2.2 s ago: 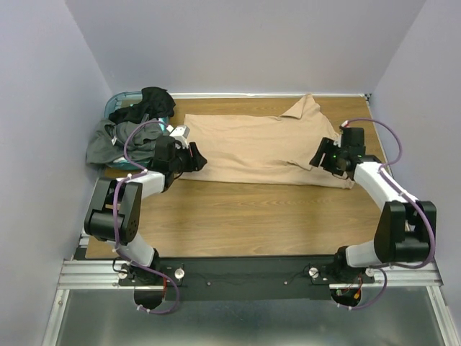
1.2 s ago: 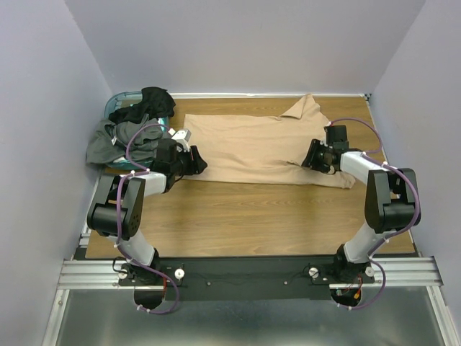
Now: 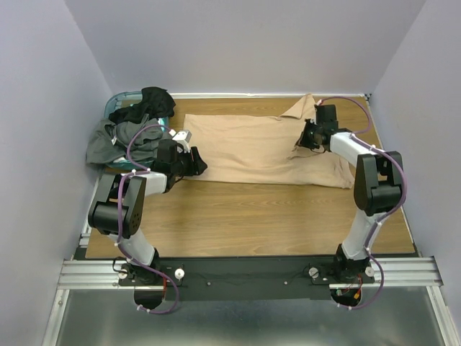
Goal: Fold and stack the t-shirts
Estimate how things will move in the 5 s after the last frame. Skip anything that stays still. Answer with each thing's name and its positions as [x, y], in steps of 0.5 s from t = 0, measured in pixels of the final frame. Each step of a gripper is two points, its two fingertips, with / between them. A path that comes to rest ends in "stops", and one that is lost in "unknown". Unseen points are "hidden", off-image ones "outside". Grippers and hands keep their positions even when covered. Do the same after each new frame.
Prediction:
robot's right gripper: [297, 143]/[297, 143] [287, 141]/[290, 142] [282, 136]/[292, 139] [287, 139]/[298, 142] [289, 143]/[295, 144] [291, 141]/[291, 141] [291, 142]/[296, 143] [293, 145]/[293, 145] [293, 145]/[293, 145] [289, 143]/[289, 143] [290, 140]/[290, 140]

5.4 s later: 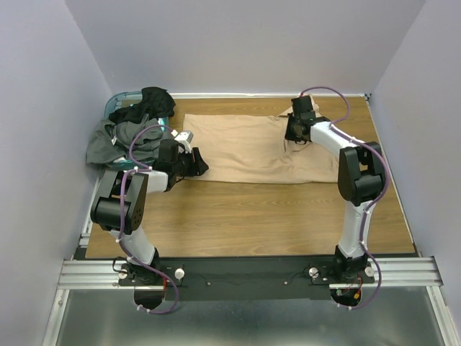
tan t-shirt: [267, 147] [267, 147] [267, 147] [269, 148] [273, 152] [277, 160] [279, 162] stops
robot's left gripper: [200, 166]/[208, 166] [200, 166]/[208, 166] [201, 164]/[209, 164] [211, 165]/[219, 165] [209, 169]/[218, 168] [211, 184]/[219, 184] [208, 166]/[219, 166] [197, 118]/[208, 116] [203, 131]/[214, 130] [205, 154]/[216, 154] [204, 165]/[214, 164]
robot's right gripper: [287, 138]/[287, 138] [281, 137]/[281, 137] [278, 134]/[295, 137] [305, 153]/[321, 159] [316, 162]/[332, 170] [322, 179]/[339, 187] [325, 161]/[344, 170] [320, 125]/[336, 133] [315, 137]/[330, 145] [309, 154]/[324, 161] [308, 161]/[324, 168]

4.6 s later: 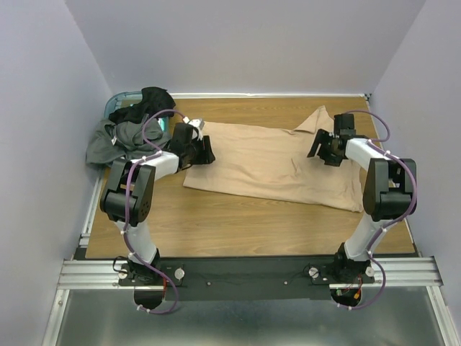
tan t-shirt: [279, 162] [279, 164] [279, 178] [279, 195] stops
robot's left gripper: [204, 158]/[215, 158] [204, 167]/[214, 166] [201, 184]/[211, 182] [200, 190]/[211, 187] [196, 152]/[208, 151] [193, 153]/[205, 152] [191, 158]/[202, 157] [187, 156]/[199, 155] [190, 150]/[195, 150] [193, 150]/[195, 149] [197, 149]/[197, 149]
robot's right gripper: [309, 156]/[324, 163] [308, 161]/[324, 168] [309, 174]/[325, 182] [312, 188]/[329, 198] [316, 153]/[330, 159] [315, 137]/[326, 142] [312, 137]/[319, 140] [316, 140]/[316, 140] [319, 141]/[319, 141] [319, 142]/[319, 142] [323, 136]/[323, 136]

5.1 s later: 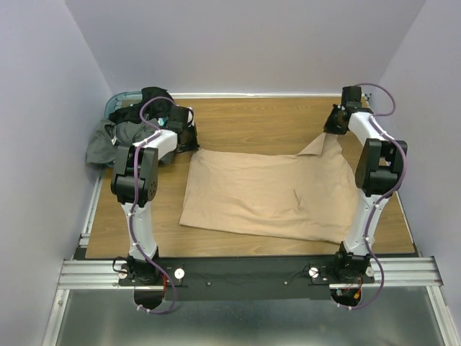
tan t-shirt: [280, 192] [283, 185] [286, 178] [287, 181] [287, 185] [287, 186] [286, 187] [282, 182] [277, 174] stops
robot's left gripper: [198, 148]/[198, 148] [203, 124]/[203, 124] [200, 140]/[200, 140] [196, 148]/[196, 148] [194, 157]/[194, 157] [189, 170]/[194, 169] [216, 154]/[222, 154] [218, 161]/[222, 160] [210, 155]/[214, 154] [207, 154]/[211, 153] [205, 148]/[210, 147]
robot's right gripper: [325, 131]/[325, 131] [333, 111]/[333, 111] [337, 120]/[337, 120] [341, 153]/[341, 153] [343, 167]/[343, 167] [336, 189]/[344, 194] [333, 178]/[349, 187] [326, 173]/[339, 181] [328, 158]/[341, 165] [320, 149]/[334, 155] [300, 172]/[310, 174]

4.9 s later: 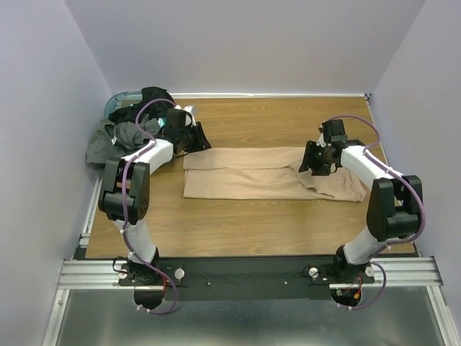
robot's left gripper: [205, 147]/[210, 146] [205, 155]/[210, 154] [205, 156]/[210, 155] [205, 156]/[210, 155] [205, 156]/[210, 155] [205, 156]/[211, 155] [211, 152]/[216, 151] [210, 158]/[216, 157] stops
robot's right gripper: [300, 170]/[311, 173] [298, 176]/[306, 177] [303, 182]/[310, 184] [307, 187]/[307, 187] [305, 185]/[305, 185] [298, 186]/[311, 189] [330, 151]/[345, 158] [344, 144]/[355, 150] [344, 149]/[351, 153] [348, 151]/[348, 151] [349, 156]/[349, 156]

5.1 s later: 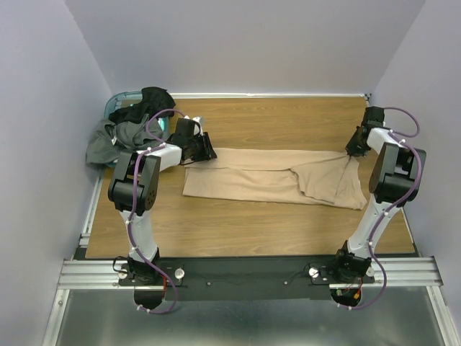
tan t-shirt: [275, 177] [278, 173] [279, 173] [278, 173] [276, 174] [266, 173] [264, 174] [266, 173] [268, 167] stops
robot's left gripper: [210, 158]/[215, 156] [208, 160]/[213, 159] [217, 151]/[223, 151] [224, 167]/[229, 167] [223, 185]/[228, 186] [226, 194]/[231, 196] [222, 198]/[228, 199] [224, 205]/[230, 207] [246, 215]/[251, 217] [254, 214]/[259, 216] [246, 198]/[252, 201]
robot's right gripper: [350, 155]/[350, 155] [348, 144]/[355, 149] [352, 136]/[365, 144] [327, 165]/[339, 173] [324, 143]/[336, 151] [296, 127]/[309, 131] [297, 124]/[311, 129] [290, 143]/[303, 148] [277, 126]/[289, 130] [264, 123]/[276, 126] [272, 116]/[288, 119]

